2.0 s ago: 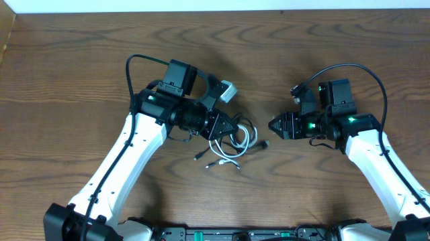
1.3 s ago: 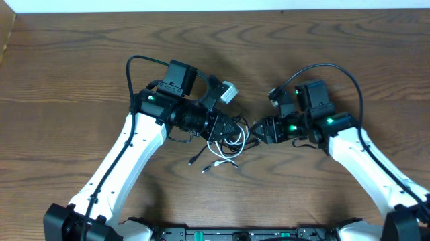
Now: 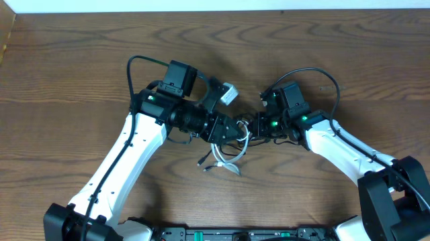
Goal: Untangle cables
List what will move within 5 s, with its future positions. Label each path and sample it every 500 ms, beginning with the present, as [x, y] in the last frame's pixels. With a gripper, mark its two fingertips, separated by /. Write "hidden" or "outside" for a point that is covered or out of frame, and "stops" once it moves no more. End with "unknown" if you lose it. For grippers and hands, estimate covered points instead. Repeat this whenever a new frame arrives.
white cable: [232, 147] [240, 152] [236, 147] [232, 143] [231, 143] [231, 143] [233, 145] [233, 147] [228, 143] [223, 139] [220, 131]
thin black cable: [235, 139] [240, 147] [237, 143] [234, 139] [234, 139] [234, 139] [234, 140] [232, 141] [229, 138] [227, 135] [225, 127]
thick black cable: [230, 137] [226, 133] [216, 130] [210, 129] [210, 129] [210, 129] [210, 129] [208, 129] [207, 129] [206, 129] [204, 126]
robot's left gripper: [235, 131]/[243, 136] [217, 130]/[230, 136] [200, 119]/[217, 122] [201, 118]/[218, 120] [216, 115]/[223, 116] [220, 116]/[221, 116] [220, 113]/[221, 114] [230, 102]/[231, 102] [219, 114]/[227, 116] [211, 117]/[228, 121] [206, 115]/[224, 119]
robot's right gripper: [250, 128]/[250, 128] [246, 127]/[246, 127] [235, 119]/[235, 119] [230, 117]/[230, 117] [231, 119]/[231, 119] [231, 120]/[231, 120] [233, 123]/[233, 123] [243, 130]/[243, 130] [234, 121]/[234, 121] [230, 116]/[230, 116] [229, 107]/[229, 107]

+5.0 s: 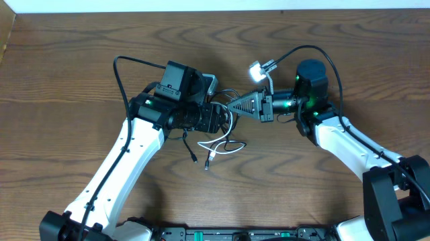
white cable: [220, 131] [222, 133] [223, 136] [222, 135] [227, 139] [228, 143] [243, 129] [267, 107] [309, 107] [318, 119] [300, 121]
thin black cable: [225, 127] [226, 125] [226, 123] [225, 116] [228, 119] [229, 121] [224, 123] [218, 126] [231, 122] [242, 120] [245, 121]
thick black cable: [204, 126] [203, 126] [201, 126] [200, 128] [202, 132] [203, 133] [201, 134] [198, 136] [205, 137] [212, 134] [215, 134]
robot's left gripper: [206, 115]/[224, 119] [211, 101]/[222, 103] [219, 104]/[220, 104] [218, 97]/[219, 98] [221, 97]/[222, 97] [224, 95]/[225, 95] [201, 103]/[202, 104] [195, 111]/[196, 111] [177, 109]/[178, 109] [173, 103]/[203, 99] [210, 114]/[235, 113]
robot's right gripper: [229, 107]/[229, 107] [230, 112]/[230, 112] [231, 115]/[231, 114] [250, 123]/[257, 126] [237, 122]/[244, 121] [235, 140]/[239, 139] [233, 123]/[233, 123] [291, 79]/[291, 79] [358, 77]/[358, 77] [361, 110]/[361, 110] [318, 110]/[318, 110]

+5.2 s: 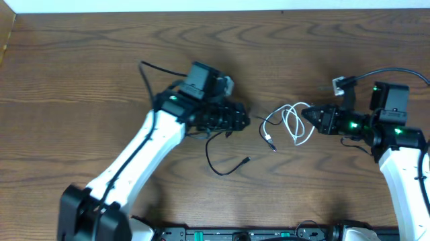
white cable: [289, 121] [287, 121] [288, 126] [299, 142] [318, 139] [336, 136] [370, 103] [415, 114] [419, 119] [410, 110] hidden
thin black cable: [246, 122] [243, 125] [236, 124] [214, 128] [215, 132] [216, 137] [218, 141] [219, 142] [218, 142] [223, 138] [230, 136]
thick black cable: [216, 135] [222, 135] [221, 130] [217, 122] [216, 125] [214, 127] [212, 128] [212, 127] [212, 127] [212, 127] [216, 131]
robot's left gripper: [227, 124]/[249, 122] [251, 130]/[272, 123] [249, 109]/[250, 109] [183, 118]/[184, 118] [151, 100]/[152, 99] [201, 107]/[202, 107] [224, 124]/[225, 124] [220, 125]/[221, 125] [220, 125]/[221, 125] [224, 119]/[225, 119] [241, 106]/[242, 106]
robot's right gripper: [303, 112]/[303, 112] [301, 113]/[301, 113] [308, 120]/[308, 120] [391, 144]/[391, 144] [421, 146]/[421, 146] [367, 103]/[367, 103] [397, 72]/[397, 72] outside outside outside [330, 83]/[349, 85]

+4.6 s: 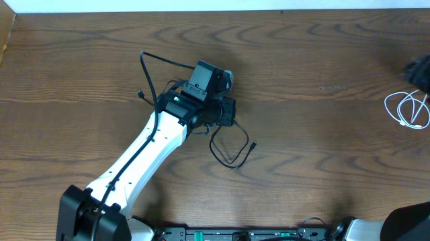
thin black cable: [224, 137] [232, 135] [233, 138] [234, 142] [235, 144] [234, 142] [239, 123] [274, 86] [290, 87] [327, 78] [361, 84]
thick black cable: [212, 127] [217, 132] [220, 133] [222, 134] [223, 134] [224, 133] [232, 129] [243, 128] [263, 142] [269, 145] [269, 145]
robot's left gripper: [231, 112]/[232, 112] [245, 110]/[246, 111] [248, 118]/[249, 119] [254, 126]/[254, 127] [256, 128]/[256, 129] [242, 125]/[244, 126] [206, 113]/[223, 123] [212, 108]/[229, 117] [222, 114]/[239, 121] [225, 121]/[241, 128] [224, 124]/[240, 130]
robot's right gripper: [405, 67]/[424, 78] [310, 89]/[330, 89] [263, 118]/[278, 107] [230, 124]/[242, 103] [214, 118]/[219, 91] [219, 111]/[219, 111] [258, 106]/[258, 106] [282, 37]/[282, 37] [306, 25]/[306, 25] [360, 21]/[360, 21] outside

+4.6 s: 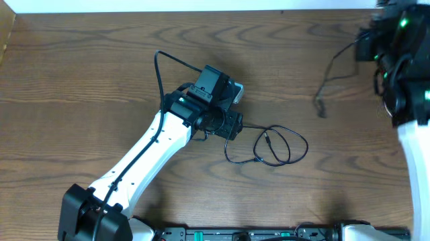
thin black cable: [339, 75] [369, 87] [398, 99] [390, 93] [383, 104] [381, 109] [384, 115] [386, 119] stops
robot's left gripper: [225, 122]/[241, 128] [224, 124]/[240, 130] [214, 124]/[231, 129] [205, 125]/[223, 129] [206, 125]/[223, 129] [205, 125]/[223, 129] [206, 125]/[223, 129] [207, 124]/[223, 128] [185, 116]/[202, 114] [159, 120]/[176, 113] [160, 120]/[176, 114]
robot's right gripper: [383, 23]/[383, 23] outside outside outside [417, 143]/outside [391, 134]/[407, 161] [412, 143]/outside [420, 130]/outside [331, 102]/[361, 115] [256, 126]/[284, 122] [236, 146]/[264, 140]

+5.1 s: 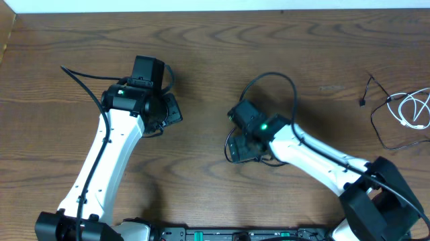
thick black cable: [269, 145] [268, 145] [265, 141] [267, 119] [331, 89] [387, 93] [399, 109] [394, 112] stops
robot's left gripper: [159, 120]/[176, 114] [159, 121]/[176, 115] [159, 121]/[176, 115] [159, 122]/[175, 115] [159, 122]/[176, 115] [159, 122]/[176, 115] [159, 122]/[175, 116] [175, 107]/[191, 102] [173, 124]/[193, 126] [159, 141]/[179, 141] [136, 149]/[172, 147]
robot's right gripper: [235, 152]/[262, 146] [241, 151]/[257, 151] [253, 152]/[253, 152] [274, 81]/[274, 81] [346, 40]/[346, 40] outside outside [343, 70]/[365, 77] [290, 108]/[320, 104] [296, 125]/[329, 126] [310, 138]/[347, 134]

